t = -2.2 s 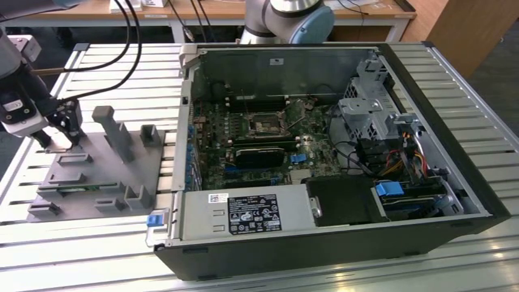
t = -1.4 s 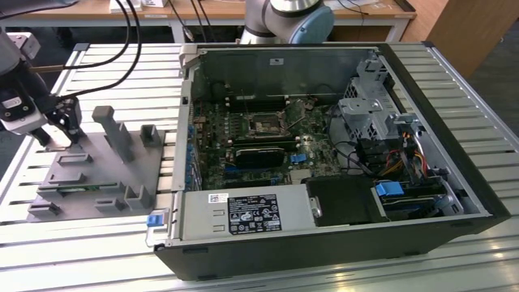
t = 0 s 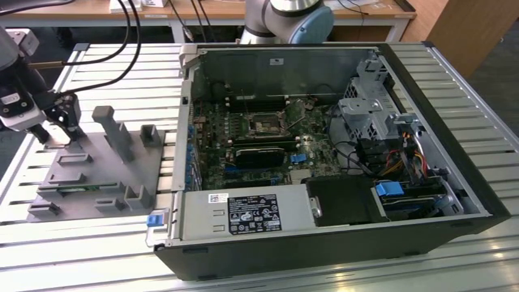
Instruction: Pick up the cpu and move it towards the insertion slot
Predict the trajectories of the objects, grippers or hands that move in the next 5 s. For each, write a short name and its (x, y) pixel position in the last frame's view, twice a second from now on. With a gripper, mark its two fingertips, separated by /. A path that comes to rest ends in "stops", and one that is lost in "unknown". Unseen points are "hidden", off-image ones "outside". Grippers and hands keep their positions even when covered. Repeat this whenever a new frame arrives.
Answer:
square silver CPU: (57, 139) (57, 138) (56, 137) (55, 136) (54, 135) (54, 134) (54, 133) (53, 133) stops
gripper: (76, 136)/(51, 138) (76, 135)/(51, 137) (75, 134)/(50, 136) (75, 133)/(50, 135) (74, 132)/(49, 134) (73, 131)/(48, 133) (73, 131)/(48, 132) (73, 130)/(48, 132) stops

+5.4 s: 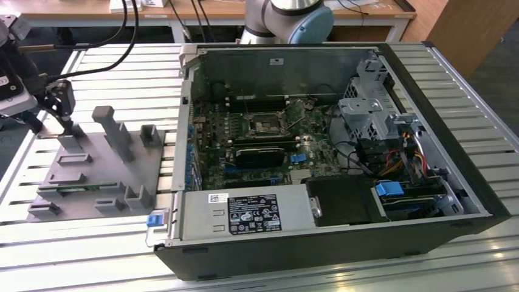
square silver CPU: (50, 129) (50, 129) (50, 129) (50, 128) (49, 127) (48, 125) (46, 123) (45, 121) (43, 119) (41, 116) (39, 113)
gripper: (70, 127)/(45, 128) (70, 126)/(44, 127) (70, 126)/(44, 127) (70, 125)/(44, 127) (69, 124)/(43, 126) (67, 122)/(41, 124) (66, 120)/(40, 122) (65, 119)/(38, 120) (63, 117)/(36, 118) (62, 114)/(35, 116) (59, 111)/(32, 113)

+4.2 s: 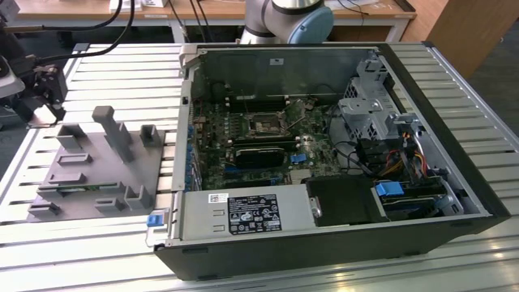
square silver CPU: (42, 118) (40, 115) (38, 112) (36, 110) (34, 108) (32, 105) (28, 99) (24, 96) (22, 93) (21, 92) (19, 88)
gripper: (63, 116)/(36, 118) (61, 113)/(33, 115) (59, 110)/(31, 112) (57, 108)/(30, 110) (56, 106)/(28, 107) (54, 103)/(26, 104) (50, 98)/(22, 99) (48, 94)/(19, 96) (46, 92)/(17, 93) (45, 90)/(15, 91) (43, 87)/(13, 88)

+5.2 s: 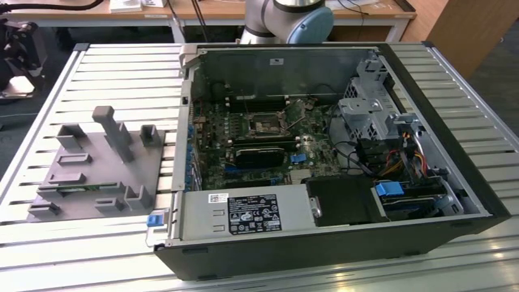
square silver CPU: (18, 87) (15, 83) (14, 80) (15, 79) (18, 78) (20, 77) (18, 72) (18, 70) (20, 69) stops
gripper: (42, 86)/(12, 87) (39, 81)/(8, 83) (37, 78)/(6, 80) (40, 78)/(8, 79) (44, 77)/(13, 78) (45, 76)/(14, 77) (41, 70)/(9, 71) (43, 69)/(10, 70) (45, 68)/(13, 69) stops

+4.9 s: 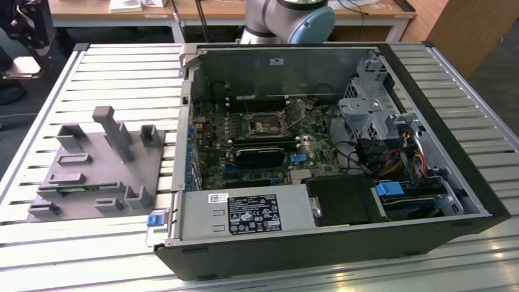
square silver CPU: (23, 67) (24, 66) (26, 65) (27, 65) (30, 65) (32, 64) (35, 64) (38, 63) (43, 63) (47, 63) (50, 63)
gripper: (48, 67)/(16, 67) (50, 66)/(17, 67) (51, 65)/(19, 66) (53, 65)/(20, 65) (54, 64)/(22, 64) (56, 64)/(23, 64) (59, 63)/(26, 63) (63, 63)/(30, 63) (67, 63)/(34, 63) (71, 63)/(39, 63) (73, 63)/(41, 63)

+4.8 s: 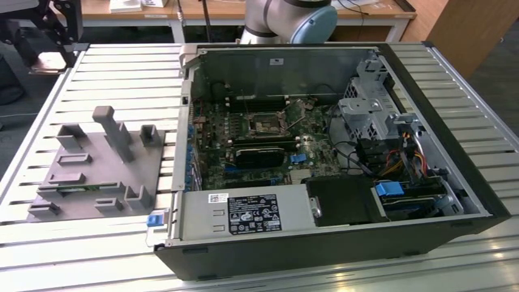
square silver CPU: (49, 63) (52, 63) (55, 63) (58, 63) (61, 63) (65, 62) (68, 62) (72, 62) (75, 62) (79, 62) (83, 61)
gripper: (73, 63)/(40, 63) (75, 63)/(42, 63) (77, 63)/(45, 63) (81, 63)/(48, 63) (84, 63)/(52, 63) (88, 63)/(56, 63) (91, 63)/(59, 63) (94, 63)/(62, 62) (97, 62)/(65, 62) (101, 62)/(69, 62) (104, 62)/(72, 62)

